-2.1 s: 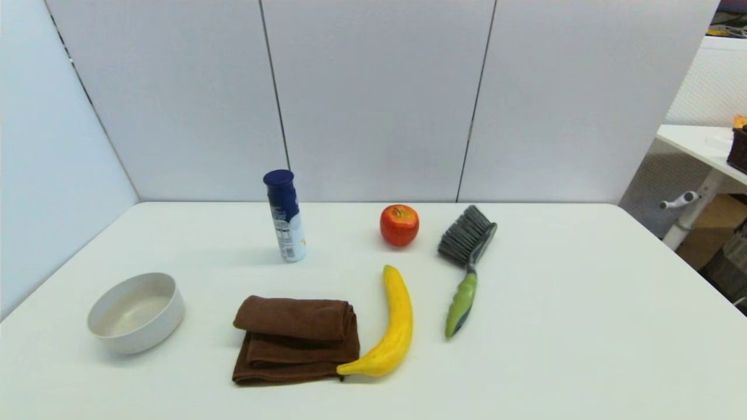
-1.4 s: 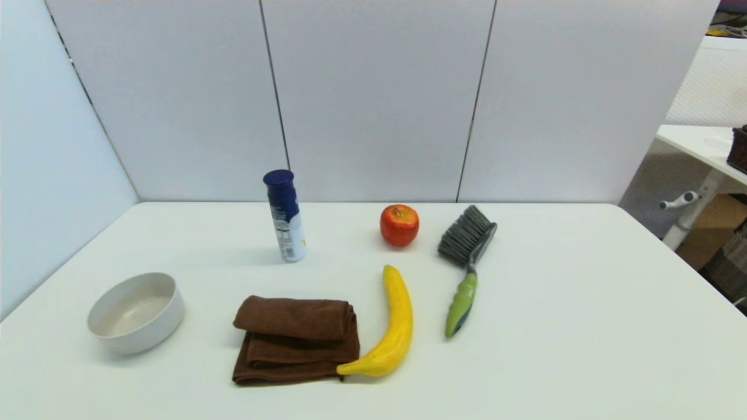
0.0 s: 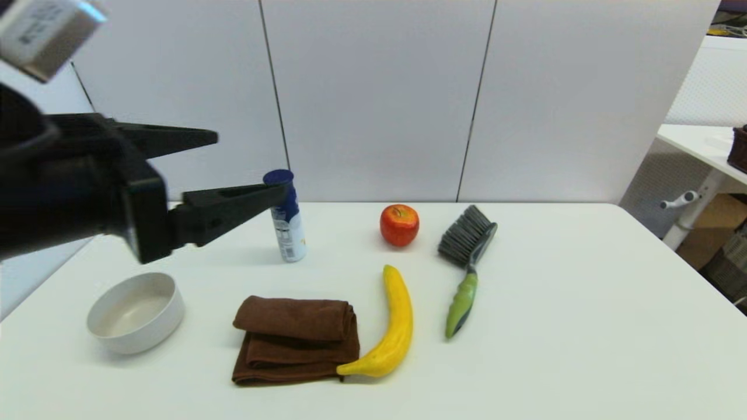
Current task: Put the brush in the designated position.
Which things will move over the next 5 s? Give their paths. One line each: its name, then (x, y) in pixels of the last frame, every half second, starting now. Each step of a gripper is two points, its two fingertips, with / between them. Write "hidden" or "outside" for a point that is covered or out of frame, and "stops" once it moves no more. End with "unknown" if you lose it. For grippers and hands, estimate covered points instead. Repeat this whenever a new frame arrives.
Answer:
robot's left gripper: (201, 141)/(271, 189) (378, 153)/(444, 202) (445, 194)/(509, 236) (447, 230)/(507, 261) (428, 249)/(487, 268) (427, 258)/(482, 283) (430, 260)/(483, 285) (435, 262)/(487, 285) (435, 265)/(486, 288) (435, 266)/(486, 289) (448, 271)/(472, 282)

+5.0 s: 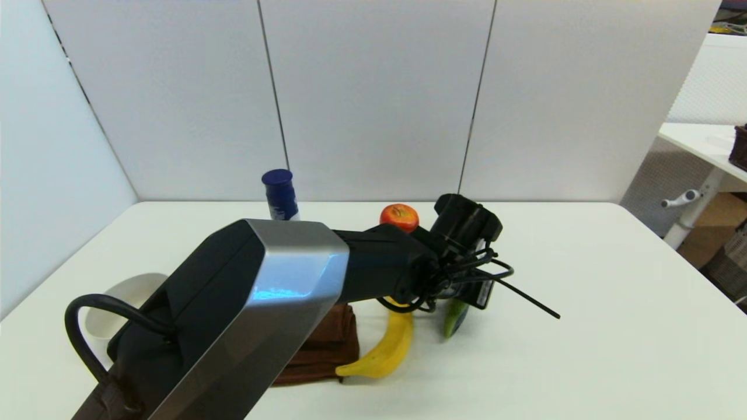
grey brush with green handle: (467, 264) (469, 263) (462, 226) (397, 129) (287, 65) (182, 74) (145, 82) (172, 106) (195, 149) (189, 175) (163, 191)
robot's left gripper: (448, 271)/(472, 282) (454, 272)/(465, 277) (456, 237)/(469, 243) (401, 148)/(416, 151) (268, 80)/(284, 84) (145, 93)/(162, 97) (138, 103)/(150, 111) (160, 125)/(168, 135) (181, 175)/(185, 187) (163, 190)/(164, 203) (142, 211)/(140, 225)

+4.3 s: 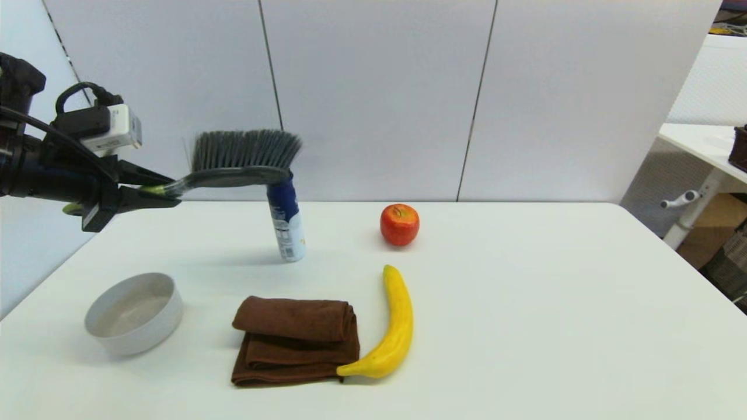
grey brush with green handle: (196, 173) (173, 181) (142, 211) (165, 207) (188, 205) (208, 218) (211, 223) (211, 225) (212, 230) stops
robot's left gripper: (174, 190)/(175, 203) (153, 195)/(153, 208) (120, 228)/(118, 242) (125, 208)/(125, 220) (169, 219)/(169, 229) (191, 229)/(191, 239) (195, 234)/(194, 243) (196, 236)/(195, 245) (199, 235)/(199, 244) (198, 224)/(198, 252) (196, 169)/(209, 205)

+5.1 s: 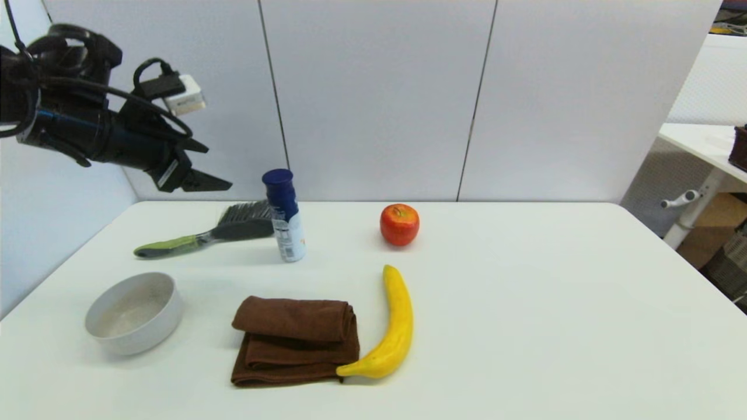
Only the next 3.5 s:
robot's left gripper: (204, 151)/(228, 185) (143, 111)/(209, 135) (32, 190)/(121, 213) outside/(62, 344) outside outside outside outside

